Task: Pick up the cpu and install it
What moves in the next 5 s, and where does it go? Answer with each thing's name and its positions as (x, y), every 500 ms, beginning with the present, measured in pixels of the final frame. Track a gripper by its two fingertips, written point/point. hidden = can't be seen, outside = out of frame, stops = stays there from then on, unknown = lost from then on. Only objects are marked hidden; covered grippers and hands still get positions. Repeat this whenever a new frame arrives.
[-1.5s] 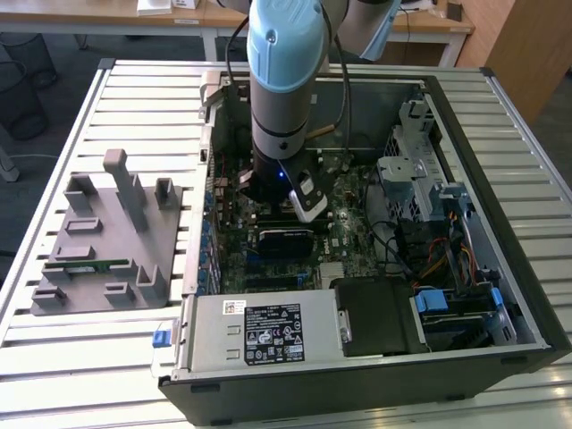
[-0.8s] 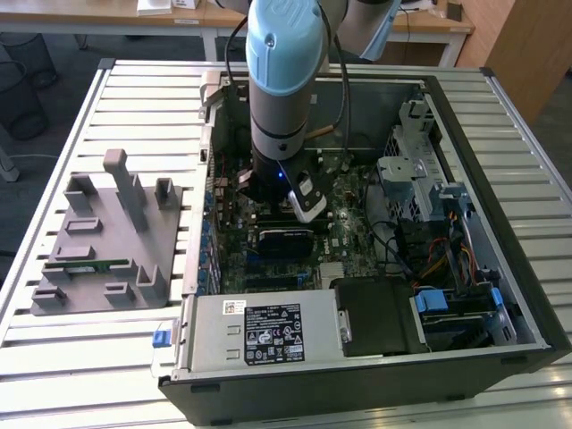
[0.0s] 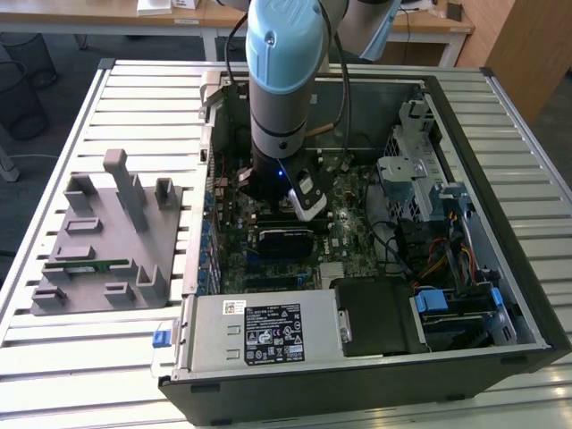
black robot gripper: (273, 213)/(278, 213) (273, 210)/(279, 210) (274, 206)/(279, 206) (275, 203)/(280, 203) (275, 200)/(280, 200) (278, 197)/(283, 197) (280, 195)/(286, 195) (283, 192)/(289, 192) (286, 192)/(292, 192) stops

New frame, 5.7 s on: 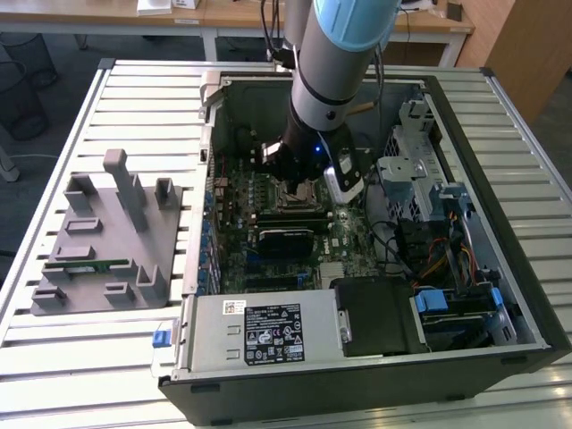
metal CPU socket lever: (302, 202) (301, 203) (299, 205) (298, 207) (297, 208) stops
black robot gripper: (289, 194)/(294, 194) (289, 198)/(295, 198) (288, 203)/(293, 203) (285, 206)/(290, 206) (284, 208)/(289, 208) (282, 209)/(287, 209) (281, 211)/(286, 211) (279, 212)/(284, 212) stops

